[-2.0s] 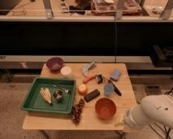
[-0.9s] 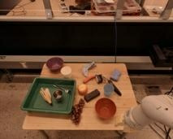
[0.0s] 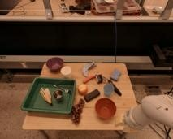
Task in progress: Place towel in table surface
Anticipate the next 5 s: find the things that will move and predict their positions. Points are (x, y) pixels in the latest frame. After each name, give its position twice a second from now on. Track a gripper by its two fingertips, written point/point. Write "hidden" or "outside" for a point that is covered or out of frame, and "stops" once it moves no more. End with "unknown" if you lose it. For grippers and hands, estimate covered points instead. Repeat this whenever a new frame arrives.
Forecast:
robot's right gripper: (126, 129)/(114, 123) (124, 122)/(113, 116) (111, 97)/(100, 92) (97, 77)/(88, 72) (96, 75)/(87, 70) (95, 73)/(86, 68) (88, 68)/(83, 66) (89, 69)/(79, 64) (89, 68)/(76, 62) (89, 70)/(76, 63) (88, 70)/(76, 63)

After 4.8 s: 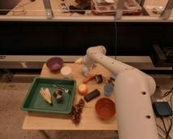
light blue towel: (88, 68) (88, 68) (88, 68) (88, 68) (88, 68) (88, 68) (86, 68) (85, 68) (89, 66) (97, 63) (106, 62)
robot's right gripper: (88, 70)/(75, 63) (89, 71)/(76, 65) (89, 73)/(76, 67) (90, 73)/(77, 68) (90, 69)/(77, 63) (89, 68)/(75, 64) (87, 72)/(77, 69) (82, 72)/(80, 71) (86, 69)/(85, 69) (97, 61)/(96, 61) (104, 57)/(103, 57)

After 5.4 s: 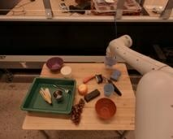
light blue towel: (110, 61) (112, 59) (111, 57) (113, 57) (118, 61) (123, 66) (129, 74) (132, 86) (135, 96) (137, 103) (133, 106)
robot's right gripper: (109, 55)/(108, 55) (111, 53)/(110, 52) (111, 51)/(110, 51) (111, 50)/(110, 50) (115, 55)/(114, 55) (121, 58)/(120, 58) (127, 66)/(126, 66) (133, 78)/(131, 78) (137, 89)/(135, 88) (138, 97)/(137, 96) (136, 100)/(135, 100)

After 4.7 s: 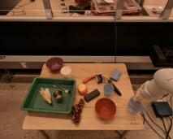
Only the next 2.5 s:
light blue towel: (135, 105) (132, 107) (129, 109) stops
robot's right gripper: (138, 99)/(136, 98) (135, 102)/(133, 102) (127, 106)/(126, 105) (125, 108)/(119, 106) (128, 111)/(114, 105) (128, 111)/(114, 105)

